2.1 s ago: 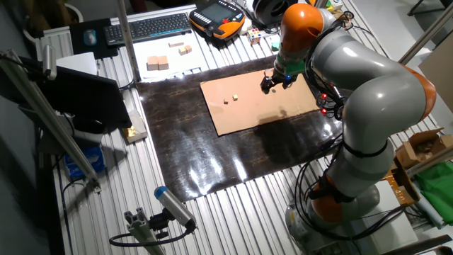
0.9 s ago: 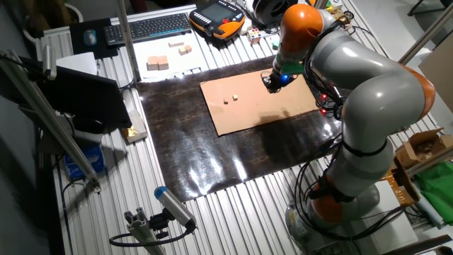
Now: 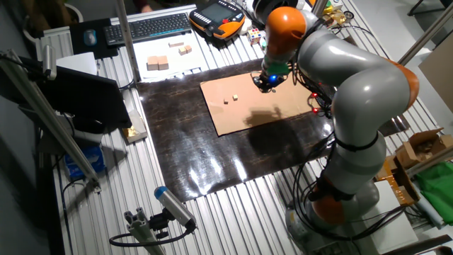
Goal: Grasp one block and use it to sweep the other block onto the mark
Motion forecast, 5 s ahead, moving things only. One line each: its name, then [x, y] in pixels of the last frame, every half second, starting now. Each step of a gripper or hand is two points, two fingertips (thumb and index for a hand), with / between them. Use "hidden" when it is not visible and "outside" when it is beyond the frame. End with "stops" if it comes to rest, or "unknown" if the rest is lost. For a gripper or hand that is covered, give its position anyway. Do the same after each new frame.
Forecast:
human hand: [151, 11]/[147, 12] [159, 9]/[154, 11] [159, 9]/[154, 11] [160, 9]/[154, 11] [159, 9]/[154, 11] [157, 10]/[152, 11] [157, 10]/[152, 11] [166, 8]/[161, 10] [175, 6]/[170, 8] outside outside
gripper: [264, 90]/[264, 90] [258, 92]/[258, 92] [253, 95]/[253, 95] [247, 98]/[248, 98] [242, 98]/[242, 98] [240, 101]/[240, 101] [236, 102]/[236, 102] stops

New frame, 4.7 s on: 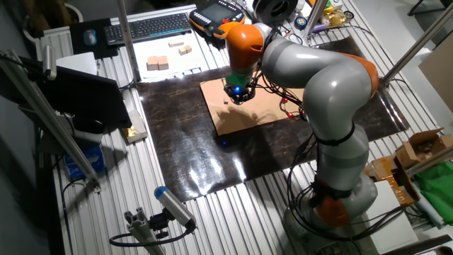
gripper: [236, 102]/[236, 102] [236, 102]/[236, 102] [232, 102]/[232, 102] [230, 101]/[230, 101] [229, 100]/[229, 100] [227, 100]/[227, 100] stops

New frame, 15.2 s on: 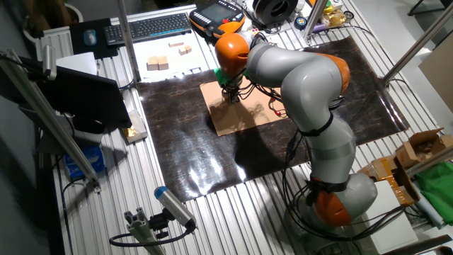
small brown wooden block: [231, 101] [231, 101] [232, 101] [233, 101] [235, 101] [236, 101] [236, 101] [237, 101] stops
small pale yellow block: [236, 98] [236, 98] [237, 98] [238, 98] [240, 98] [241, 98] [241, 98] [242, 98] stops

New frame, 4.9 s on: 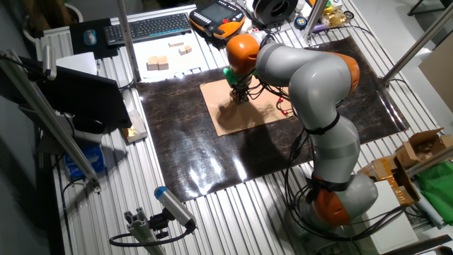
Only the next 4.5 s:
small brown wooden block: [240, 101] [241, 101] [242, 101] [243, 101] [245, 101] [245, 101] [247, 101] stops
small pale yellow block: [245, 98] [246, 98] [247, 98] [248, 98] [250, 98] [250, 98] [252, 98] stops
gripper: [237, 97]/[239, 100] [238, 97]/[240, 100] [239, 97]/[241, 100] [240, 97]/[242, 100] [242, 97]/[243, 100] [243, 96]/[244, 100] [243, 96]/[245, 99] stops

